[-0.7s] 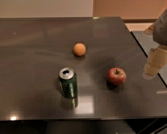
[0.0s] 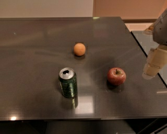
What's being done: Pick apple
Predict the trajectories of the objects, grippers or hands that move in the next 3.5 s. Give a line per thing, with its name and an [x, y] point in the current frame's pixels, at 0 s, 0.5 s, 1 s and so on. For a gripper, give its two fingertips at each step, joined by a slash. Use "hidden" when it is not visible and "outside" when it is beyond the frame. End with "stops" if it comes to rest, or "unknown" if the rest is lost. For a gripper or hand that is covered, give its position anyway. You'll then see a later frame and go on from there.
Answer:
red apple: [116, 76] [116, 76] [116, 76] [116, 76] [116, 76] [117, 74] [117, 69] [118, 66]
robot gripper: [146, 77]/[144, 32] [138, 82]/[134, 40] [130, 84]/[126, 49] [123, 84]/[119, 57] [116, 85]/[112, 66] [117, 83]/[113, 64] [117, 78]/[113, 60] [118, 75]/[114, 56]

